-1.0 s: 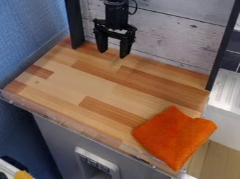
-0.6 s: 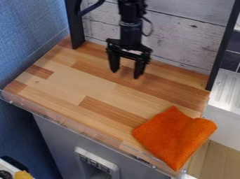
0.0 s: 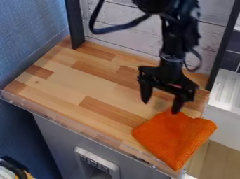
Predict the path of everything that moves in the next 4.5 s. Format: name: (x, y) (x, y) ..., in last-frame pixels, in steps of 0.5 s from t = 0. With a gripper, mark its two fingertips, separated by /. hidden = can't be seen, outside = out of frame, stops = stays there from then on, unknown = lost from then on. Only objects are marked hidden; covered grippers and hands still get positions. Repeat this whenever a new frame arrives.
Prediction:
black robot gripper: (145, 103)/(174, 114) (153, 121)/(184, 132) (152, 127)/(184, 138) (152, 128)/(185, 140) (153, 123)/(185, 136) (154, 120)/(186, 133) (155, 120)/(187, 133) (157, 120)/(189, 132) (155, 122)/(188, 135) (153, 125)/(186, 138)

